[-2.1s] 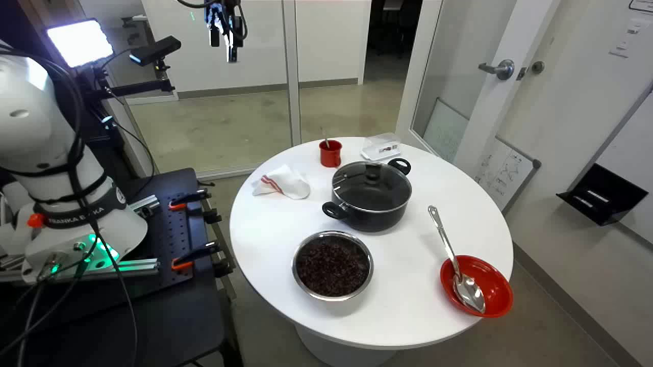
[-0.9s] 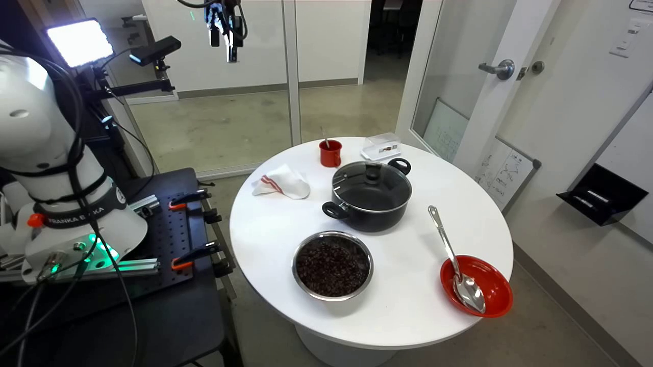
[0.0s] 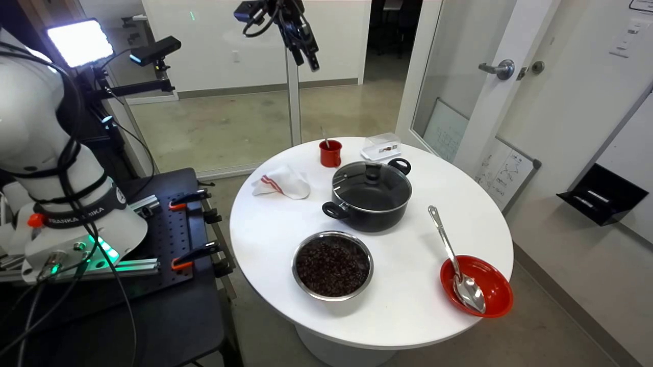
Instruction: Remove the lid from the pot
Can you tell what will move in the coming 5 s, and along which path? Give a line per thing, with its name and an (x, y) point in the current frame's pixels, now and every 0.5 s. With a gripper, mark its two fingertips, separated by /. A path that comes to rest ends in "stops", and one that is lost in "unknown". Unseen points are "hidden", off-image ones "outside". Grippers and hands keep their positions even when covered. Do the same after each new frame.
gripper: (315, 68)/(301, 62) (329, 117)/(322, 104) (347, 143)/(344, 127) (353, 152)/(351, 134) (355, 154)/(353, 136) (358, 156)/(356, 138) (371, 168)/(372, 151) (373, 175)/(378, 160) (374, 181)/(380, 167) (373, 184)/(380, 171) (372, 174)/(380, 161)

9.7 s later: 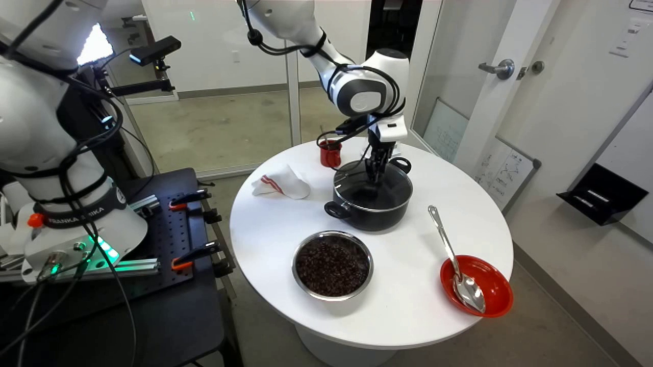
glass lid with black knob: (373, 186) (373, 186) (373, 185) (373, 184) (374, 172) (373, 160) (367, 151) (362, 143) (356, 149) (342, 150) (326, 150)
gripper: (374, 181)/(381, 173) (374, 181)/(381, 174) (373, 182)/(380, 174) (375, 179)/(381, 172) (379, 164)/(386, 156) (376, 154)/(381, 147) (371, 146)/(374, 139) (366, 138)/(368, 132) (363, 141)/(364, 134) (348, 144)/(347, 137) (330, 145)/(328, 139)

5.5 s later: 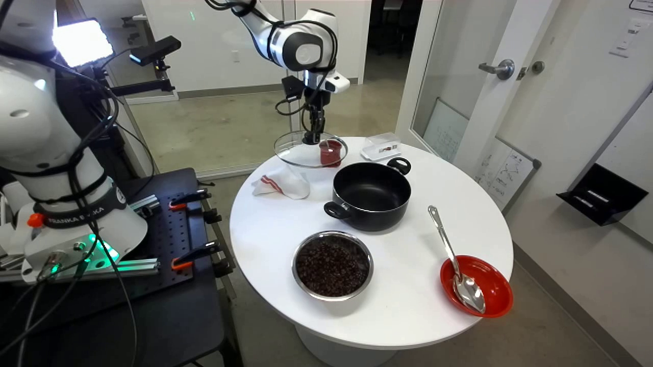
glass lid with black knob: (311, 149) (306, 148) (301, 152) (291, 155) (280, 156) (277, 161) (277, 169) (280, 177) (284, 183) stops
gripper: (317, 142)/(315, 135) (312, 141)/(309, 134) (311, 144)/(308, 137) (298, 148)/(294, 141) (287, 149)/(284, 142) (283, 154)/(279, 147) (283, 163)/(279, 156) (285, 171)/(282, 165) (291, 174)/(287, 168) (291, 178)/(288, 172) (290, 181)/(286, 172)

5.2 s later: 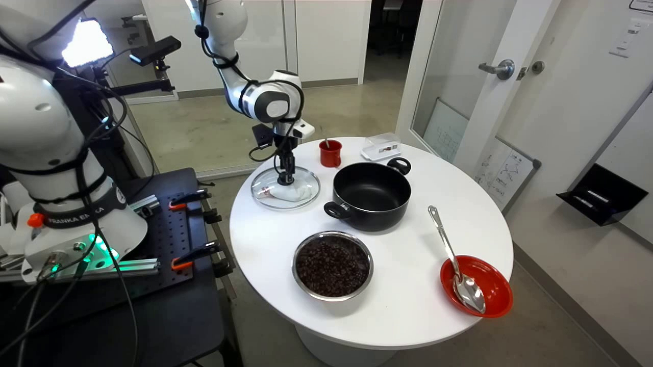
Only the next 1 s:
gripper: (289, 181)/(284, 169) (285, 165)/(280, 153) (292, 141)/(288, 129)

